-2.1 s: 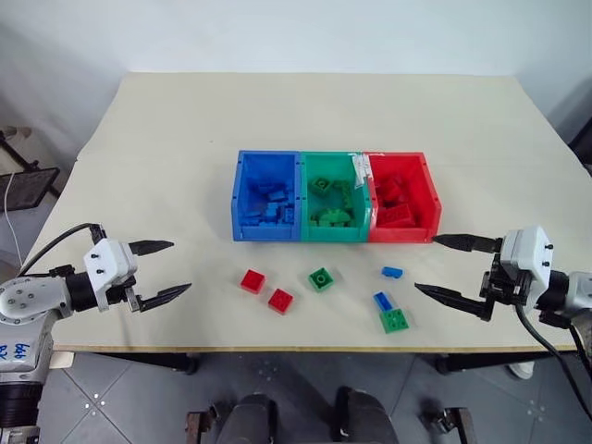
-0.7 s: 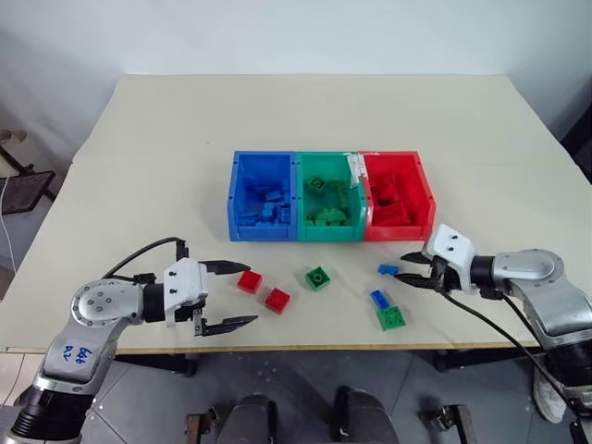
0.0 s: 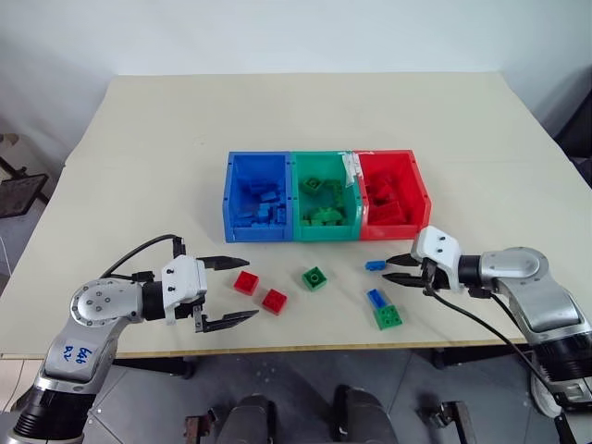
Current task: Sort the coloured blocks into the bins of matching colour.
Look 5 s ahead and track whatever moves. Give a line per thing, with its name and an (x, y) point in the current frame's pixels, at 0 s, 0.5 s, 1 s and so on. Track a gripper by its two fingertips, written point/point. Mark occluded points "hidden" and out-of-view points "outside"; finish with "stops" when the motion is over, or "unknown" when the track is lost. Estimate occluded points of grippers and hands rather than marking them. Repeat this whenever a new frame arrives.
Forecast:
small blue block: (376, 265) (368, 264) (311, 213) (265, 177) (259, 185) (256, 190) (261, 189) (259, 188) (257, 188) (253, 189) (249, 191)
small blue block: (376, 299) (377, 300) (373, 299) (371, 298) (372, 297) (375, 297) (380, 300) (379, 298) (368, 285) (317, 228) (256, 174)
left gripper: (250, 263)/(259, 311) (250, 262)/(259, 309) (213, 251)/(231, 293) (205, 246)/(226, 286) (253, 252)/(264, 298) (287, 258)/(290, 309) (270, 264)/(275, 315) (270, 267)/(274, 319) (270, 260)/(274, 313) (243, 252)/(254, 300) (226, 246)/(244, 287)
right gripper: (386, 261)/(382, 276) (367, 260)/(365, 269) (309, 205)/(307, 217) (307, 181)/(301, 199) (410, 222)/(398, 253) (473, 253)/(458, 295) (393, 254)/(383, 292) (385, 278)/(371, 308) (372, 276)/(363, 292) (320, 223)/(313, 234) (294, 175)/(287, 194)

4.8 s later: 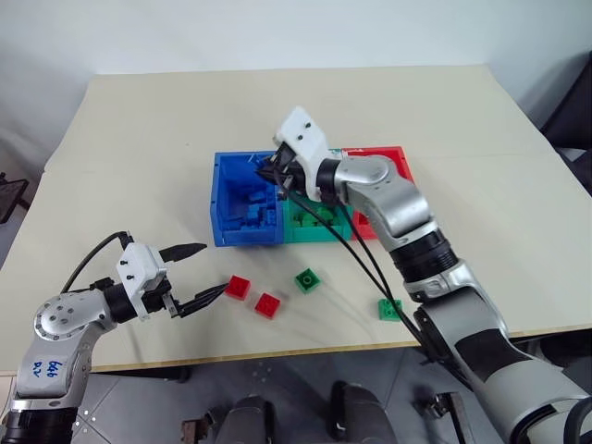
small blue block: (247, 191) (251, 190) (255, 189) (255, 189) (258, 190) (253, 191) (260, 189) (258, 189) (252, 189) stops
small blue block: (260, 164) (250, 189) (244, 203) (245, 203) (246, 204) (242, 205) (249, 203) (247, 203) (241, 203) stops
green square block: (390, 310) (394, 310) (396, 309) (396, 309) (390, 306) (362, 297) (368, 298) (365, 291) (353, 264) (335, 212) (322, 191)
left gripper: (207, 245)/(228, 284) (255, 248)/(268, 293) (289, 253)/(296, 302) (287, 257)/(292, 307) (267, 260)/(271, 310) (251, 253)/(261, 300) (263, 262)/(270, 312) (275, 262)/(280, 313) (254, 253)/(265, 300) (227, 246)/(244, 290) (227, 243)/(246, 286)
right gripper: (262, 161)/(255, 171) (343, 197)/(333, 229) (427, 245)/(418, 290) (424, 287)/(426, 331) (391, 279)/(395, 303) (358, 230)/(358, 240) (379, 267)/(377, 303) (373, 275)/(362, 310) (362, 256)/(352, 277) (351, 196)/(333, 225) (358, 187)/(341, 224)

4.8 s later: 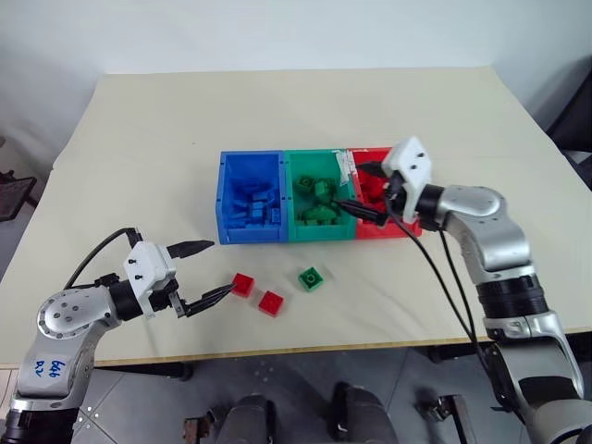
small blue block: (252, 189) (250, 190) (251, 190) (250, 190) (249, 190) (246, 190) (240, 191) (241, 191) (243, 191) (253, 189) (259, 189)
green square block: (323, 190) (321, 194) (322, 196) (322, 196) (321, 196) (318, 196) (312, 195) (313, 196) (314, 196) (325, 196) (330, 195)
green square block: (311, 279) (309, 279) (308, 278) (301, 273) (295, 271) (299, 261) (314, 206) (304, 204) (294, 203) (304, 202) (310, 202)
left gripper: (215, 242)/(236, 284) (246, 244)/(260, 290) (250, 246)/(263, 291) (236, 256)/(248, 301) (227, 262)/(240, 307) (230, 259)/(242, 304) (232, 252)/(248, 296) (207, 254)/(222, 297) (182, 257)/(196, 299) (227, 277)/(231, 316) (282, 292)/(279, 327)
right gripper: (355, 166)/(333, 201) (361, 218)/(353, 260) (347, 252)/(349, 293) (322, 265)/(323, 290) (300, 264)/(302, 286) (295, 243)/(294, 272) (312, 195)/(303, 215) (348, 214)/(340, 247) (385, 233)/(377, 279) (396, 268)/(392, 317) (405, 288)/(398, 338)

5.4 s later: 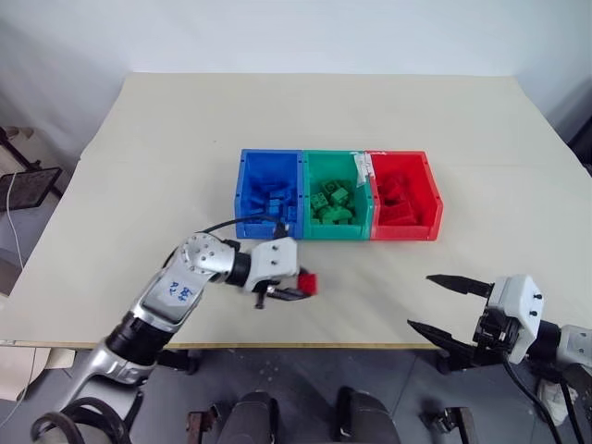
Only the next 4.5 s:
red square block: (306, 283) (371, 211) (383, 198) (378, 201) (376, 201) (380, 201) (384, 202) (386, 201) (383, 200) (376, 199)
red square block: hidden hidden hidden (250, 281) (248, 282) (276, 270) (303, 258) (379, 213) (409, 192) (391, 201)
left gripper: (307, 272)/(311, 295) (375, 189)/(387, 222) (370, 171)/(387, 216) (242, 221)/(252, 265) (204, 242)/(218, 284) (250, 243)/(263, 276) (296, 243)/(308, 269) (377, 201)/(390, 224) (401, 172)/(410, 203) (325, 187)/(334, 232)
right gripper: (426, 277)/(407, 321) (467, 240)/(426, 269) (463, 228)/(420, 256) (404, 232)/(383, 276) (376, 250)/(371, 298) (392, 245)/(377, 288) (407, 240)/(382, 279) (465, 238)/(422, 265) (469, 251)/(423, 276) (438, 239)/(405, 275)

